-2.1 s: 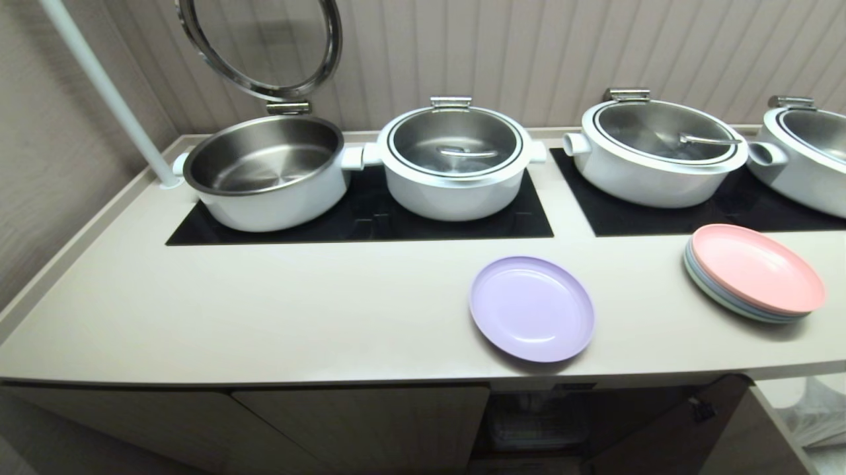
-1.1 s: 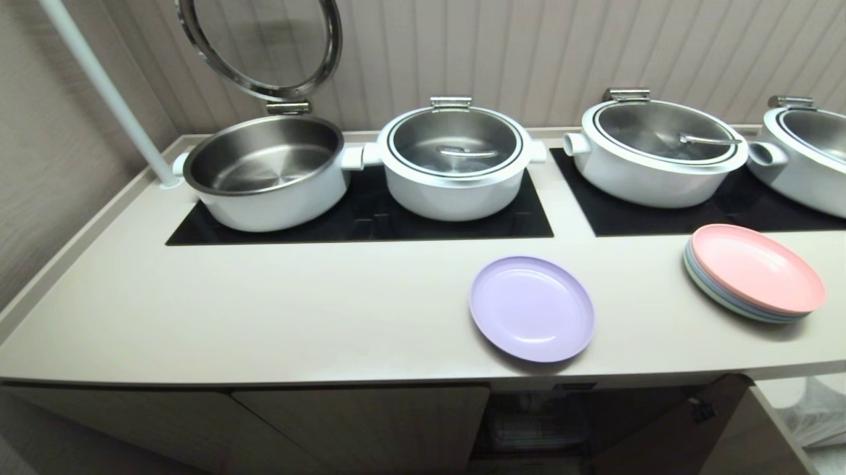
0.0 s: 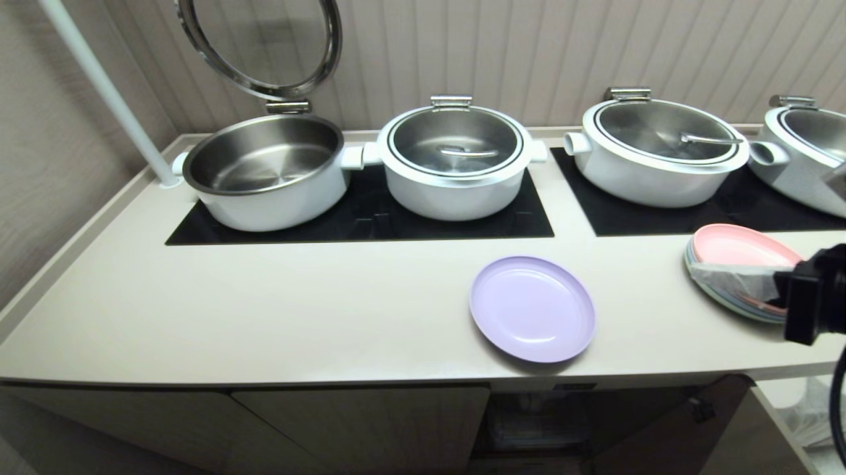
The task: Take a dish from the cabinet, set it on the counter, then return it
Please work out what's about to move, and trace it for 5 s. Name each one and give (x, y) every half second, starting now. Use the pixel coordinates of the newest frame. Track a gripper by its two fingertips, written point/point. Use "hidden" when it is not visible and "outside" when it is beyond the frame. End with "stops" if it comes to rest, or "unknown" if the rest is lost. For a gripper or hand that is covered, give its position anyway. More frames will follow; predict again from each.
robot's right gripper: (695, 272)/(697, 271) (619, 276)/(621, 275) (601, 290)/(603, 290) (601, 297)/(603, 297) (594, 298)/(596, 298) (584, 300)/(602, 300) (569, 299)/(613, 298) (561, 291)/(616, 294) (551, 295)/(607, 297) (549, 297)/(607, 299) (554, 298)/(598, 299)

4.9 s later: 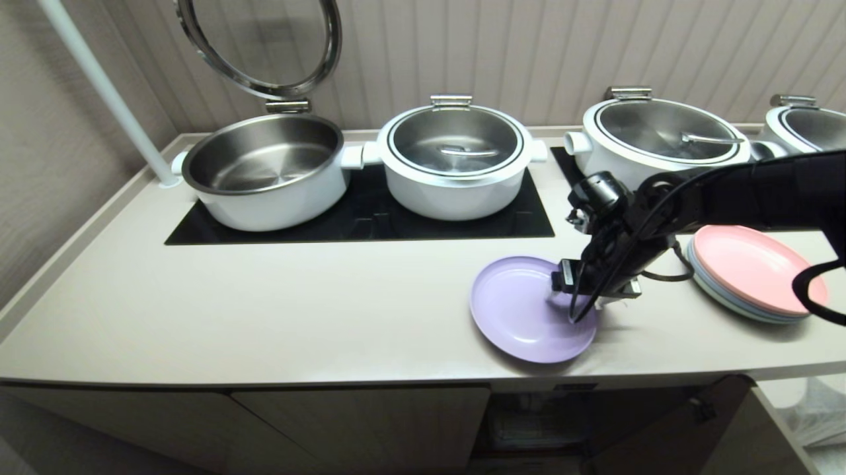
purple plate: (533, 309) (528, 303) (525, 298) (526, 299) (535, 310) (543, 318) (554, 326) (566, 336) (595, 356) (633, 402) (667, 450)
robot's right gripper: (549, 297)/(604, 299) (572, 299)/(583, 299) (574, 299)/(581, 299) (578, 300)/(585, 300) (594, 308)/(598, 308) (608, 318)/(612, 319) (622, 324)/(626, 325) (637, 337)/(641, 338) (673, 359)/(678, 361) (725, 417)/(730, 419) outside

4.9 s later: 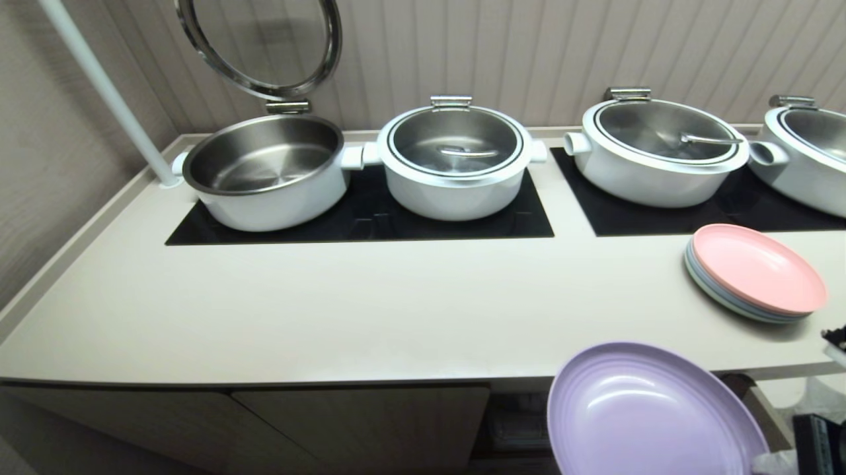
purple plate: (661, 443) (683, 470) (684, 474) (679, 474) stops
robot's right gripper: (762, 465)/(767, 467) outside outside outside outside outside outside outside outside stops

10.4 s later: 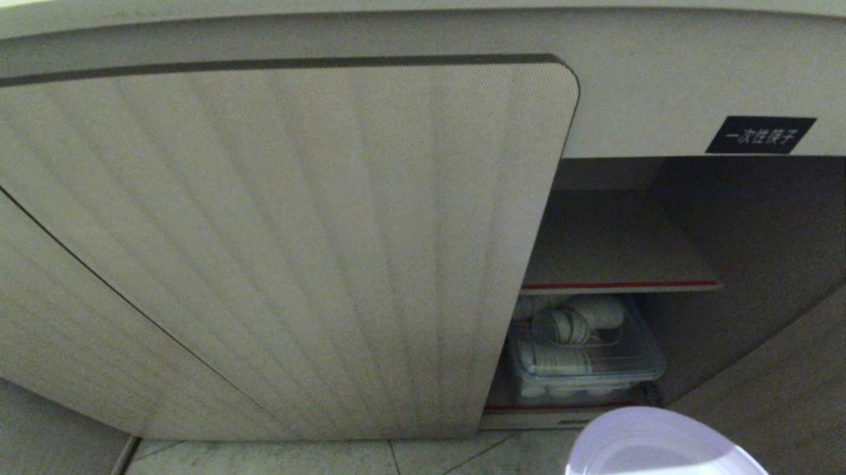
purple plate: (674, 474) (674, 474) (674, 474) (674, 474) (673, 474) (673, 463) (674, 442) (665, 410) (652, 382) (643, 354) (636, 322)
robot's right gripper: outside outside outside outside outside outside outside (757, 457)/(762, 461) (735, 430)/(740, 434) (713, 400)/(718, 404) (694, 364)/(697, 368)

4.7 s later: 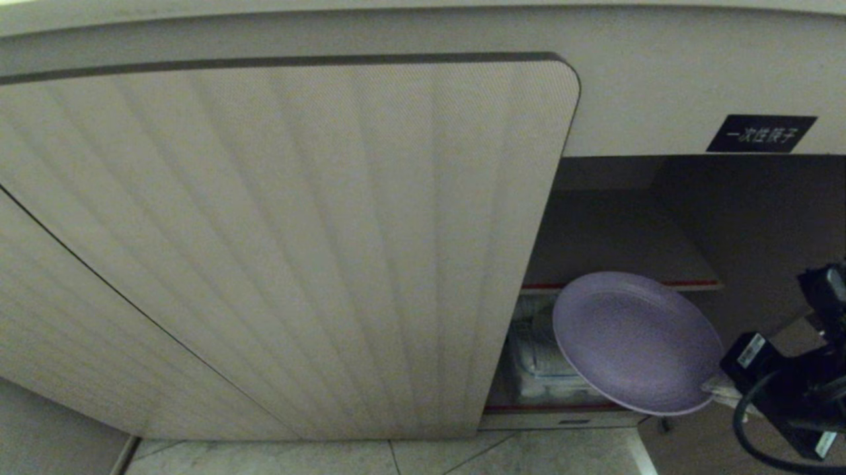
purple plate: (641, 343) (634, 311) (634, 286) (636, 270) (638, 256) (638, 251) (635, 250) (629, 250) (624, 249) stops
robot's right gripper: (708, 387)/(712, 391) (690, 357)/(693, 361) (682, 330)/(685, 334) (677, 318)/(680, 322) (676, 302)/(678, 306) (675, 302)/(677, 306) (668, 297)/(670, 300) (664, 292)/(666, 296) (656, 295)/(658, 299) (651, 297)/(653, 301) (648, 299)/(649, 302)

